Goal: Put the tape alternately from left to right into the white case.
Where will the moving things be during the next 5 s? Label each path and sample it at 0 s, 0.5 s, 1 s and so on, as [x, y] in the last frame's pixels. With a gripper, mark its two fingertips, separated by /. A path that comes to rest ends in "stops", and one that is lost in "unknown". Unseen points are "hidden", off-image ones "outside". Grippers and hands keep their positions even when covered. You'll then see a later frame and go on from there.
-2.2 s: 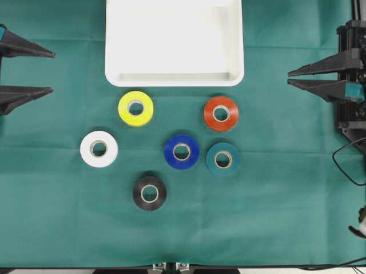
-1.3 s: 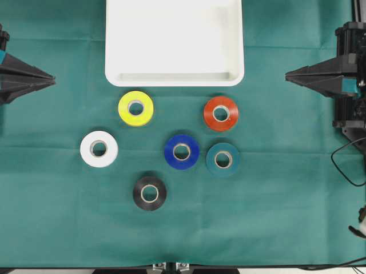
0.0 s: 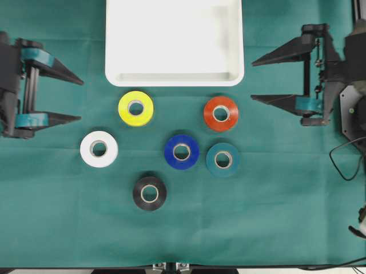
robot's left gripper: [83, 80]/[79, 122] [93, 85]/[89, 126] [94, 87]/[89, 126] [98, 89]/[93, 128] stops
robot's right gripper: [256, 100]/[256, 61] [247, 101]/[248, 64] [244, 102]/[246, 66] [237, 105]/[239, 70] [234, 106]/[237, 72] [234, 106]/[237, 72] [225, 125]/[226, 91] [209, 132]/[211, 99] [193, 143]/[195, 111] [187, 147]/[189, 116] [185, 153]/[188, 123]

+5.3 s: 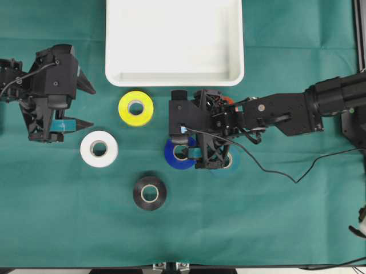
blue tape roll: [182, 152] [182, 152] [183, 148] [181, 147] [183, 143] [189, 123] [195, 103] [202, 84] [208, 66] [212, 56] [212, 58]
robot's right gripper: [181, 153]/[184, 123] [178, 152]/[182, 123] [179, 142]/[180, 131] [177, 141]/[178, 130] [178, 135]/[179, 123] [180, 131]/[182, 119] [192, 96]/[195, 85] [206, 58]/[211, 48] [210, 48]/[215, 38] [212, 47]/[217, 38] [210, 51]/[220, 33]

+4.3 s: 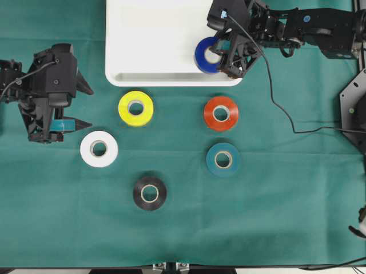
robot's left gripper: [93, 91]/[91, 129] [93, 91]/[91, 128] [93, 91]/[91, 128] [93, 91]/[91, 128] [93, 91]/[91, 128] [93, 91]/[91, 128] [93, 91]/[91, 129] [88, 106]/[87, 143] [83, 113]/[83, 149] [86, 116]/[88, 150] [96, 119]/[98, 153]
robot's right gripper: [211, 48]/[216, 39] [212, 47]/[217, 38] [207, 55]/[222, 29] [207, 53]/[221, 27] [197, 80]/[206, 50] [195, 120]/[199, 86] [197, 128]/[199, 94] stops

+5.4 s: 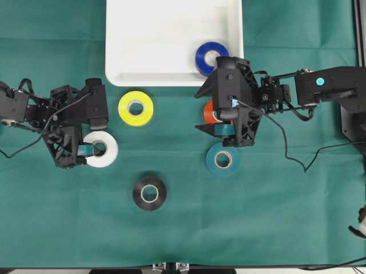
white tape roll: [99, 149] [99, 149] [100, 149] [101, 149] [102, 149] [105, 134] [117, 85] [133, 62] [139, 57] stops
robot's left gripper: [96, 120]/[98, 154] [100, 124]/[103, 153] [101, 137]/[101, 140] [100, 137]/[101, 140] [102, 135]/[103, 138] [107, 126]/[107, 129] [119, 73]/[119, 76] [134, 51]/[135, 54] [142, 45]/[142, 48] [141, 43]/[141, 46] [139, 24]/[144, 61]

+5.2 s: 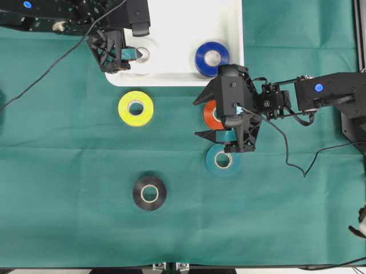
robot's left gripper: [139, 24]/[143, 61] [137, 31]/[140, 69] [129, 66]/[125, 106] [125, 94]/[116, 134] [118, 110]/[110, 149] [114, 112]/[108, 151] stops
robot's right gripper: [196, 136]/[197, 102] [196, 136]/[197, 102] [196, 136]/[197, 102] [196, 136]/[197, 102] [196, 136]/[197, 103] [196, 136]/[197, 102] [196, 136]/[197, 103] [211, 135]/[215, 104] [221, 137]/[226, 107] [221, 139]/[225, 110] [219, 139]/[224, 110]

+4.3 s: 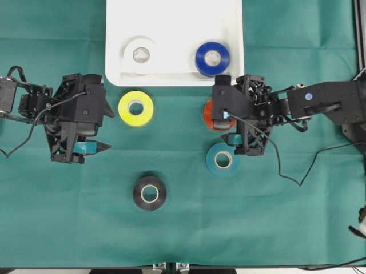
red tape roll: [221, 114] [221, 114] [221, 114] [221, 114] [219, 115] [217, 117] [212, 116] [206, 98] [200, 55] [205, 36] [211, 18]
robot's right gripper: [221, 139]/[226, 109] [220, 139]/[225, 110] [218, 137]/[224, 108] [216, 136]/[222, 111] [218, 128]/[220, 117] [211, 137]/[212, 126] [209, 137]/[210, 126] [198, 120]/[199, 109] [192, 74]/[195, 63] [201, 41]/[205, 31] [203, 31]/[208, 21]

